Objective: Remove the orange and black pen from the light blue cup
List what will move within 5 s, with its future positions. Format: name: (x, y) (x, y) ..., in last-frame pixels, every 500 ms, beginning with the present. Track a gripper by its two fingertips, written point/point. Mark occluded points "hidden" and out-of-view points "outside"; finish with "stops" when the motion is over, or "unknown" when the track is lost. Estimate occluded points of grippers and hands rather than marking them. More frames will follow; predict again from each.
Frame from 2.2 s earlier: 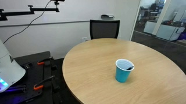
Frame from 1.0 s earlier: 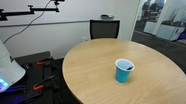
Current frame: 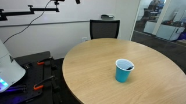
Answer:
gripper: outside/(79, 3) outside/(89, 6) outside/(95, 10) (95, 5)/(100, 13) (95, 5)/(100, 13) (95, 17)/(103, 20) (101, 32)/(109, 31) (108, 42)/(115, 39) (113, 47)/(119, 43) (114, 49)/(120, 45) (118, 59)/(124, 54)

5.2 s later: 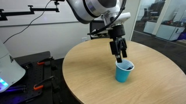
gripper: (120, 62)/(125, 57) (125, 65)/(127, 62) (124, 64)/(126, 61) (124, 64)/(125, 60) (125, 66)/(125, 62) (126, 67)/(126, 63) (125, 69)/(125, 65) (125, 70)/(125, 66) (126, 70)/(126, 67) (128, 70)/(128, 66) (129, 70)/(129, 66)

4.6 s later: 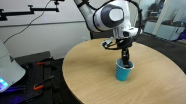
orange and black pen: (126, 71) (127, 72) (128, 72) (129, 73) (129, 72) (130, 70) (129, 64) (128, 54) (128, 39) (116, 36) (106, 35)
light blue plastic cup: (124, 69) (126, 70) (126, 70) (127, 71) stops
gripper: (128, 70)/(128, 66) (130, 70)/(130, 66) (132, 69)/(132, 67) (133, 69)/(133, 68) (133, 70)/(133, 69) (135, 66)/(135, 65) (132, 60)/(132, 59) (132, 49)/(133, 49) (130, 31)/(130, 31) (117, 30)/(118, 29) (108, 28)/(109, 28)

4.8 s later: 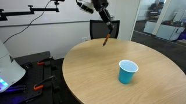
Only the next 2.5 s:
orange and black pen: (109, 36) (102, 35) (97, 40) (96, 45) (95, 49) (95, 54)
gripper: (111, 29)/(112, 29) (105, 29)/(105, 29) (100, 36)/(100, 36) (98, 43)/(98, 43) (99, 47)/(99, 47) (101, 47)/(99, 46)

